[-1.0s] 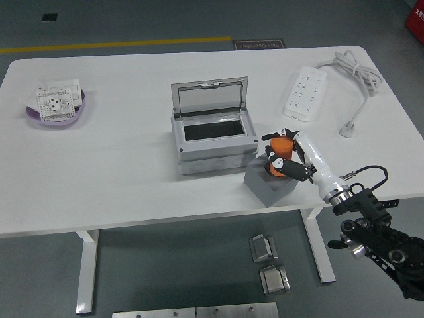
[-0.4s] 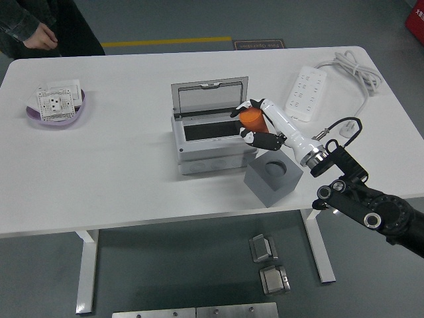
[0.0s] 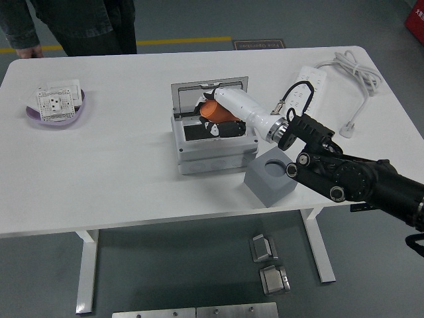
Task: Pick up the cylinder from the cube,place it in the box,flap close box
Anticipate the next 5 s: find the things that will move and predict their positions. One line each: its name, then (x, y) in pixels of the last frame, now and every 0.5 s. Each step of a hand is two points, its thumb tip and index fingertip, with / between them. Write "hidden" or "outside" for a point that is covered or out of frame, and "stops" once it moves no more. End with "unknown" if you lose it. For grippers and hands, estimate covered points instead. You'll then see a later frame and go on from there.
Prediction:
orange cylinder: (219, 113) (216, 115) (218, 115) (218, 116) (221, 124) (221, 128) (212, 134) (209, 135) (213, 134) (220, 135) (225, 137)
transparent hinged box lid: (210, 97) (210, 97) (210, 97) (210, 97) (210, 97) (210, 97) (210, 97) (210, 97) (210, 97) (210, 100) (212, 114)
white and black robot hand: (206, 124)/(195, 112) (204, 125)/(193, 119) (206, 127)/(193, 118) (207, 127)/(186, 91) (208, 129)/(188, 93) (202, 112)/(187, 66) (197, 83)/(186, 31) (206, 84)/(210, 38) (212, 102)/(216, 62) (210, 120)/(208, 78) (211, 138)/(205, 94)
human hand on the left: (41, 58)/(36, 62) (77, 48)/(75, 56) (128, 21)/(131, 26) (124, 33)/(122, 41) (124, 37)/(122, 46) (125, 30)/(123, 38) (129, 26)/(128, 34) (125, 35)/(123, 43) (125, 35)/(123, 43) (127, 35)/(125, 43) (117, 27)/(115, 35)
human hand on the right: outside (189, 50)/(193, 58) (203, 86)/(208, 96) (204, 83)/(209, 95) (204, 81)/(210, 94) (241, 112)/(253, 120) (257, 114)/(256, 125) (216, 87)/(217, 99) (202, 87)/(209, 104) stops

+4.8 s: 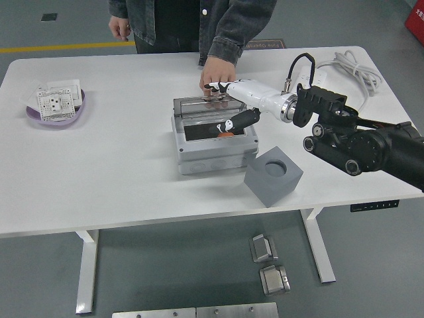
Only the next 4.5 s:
transparent hinged box lid: (211, 106) (215, 126) stops
white and black robot hand: (209, 130)/(205, 86) (213, 150)/(206, 107) (238, 144)/(235, 99) (282, 112)/(291, 63) (354, 89)/(368, 54) (398, 84)/(406, 61) (407, 81)/(411, 62) (409, 79)/(414, 61) (409, 77)/(412, 58) (408, 76)/(412, 57)
human hand on the left: (129, 32)/(127, 40) (101, 20)/(98, 28) outside outside outside outside outside outside outside outside

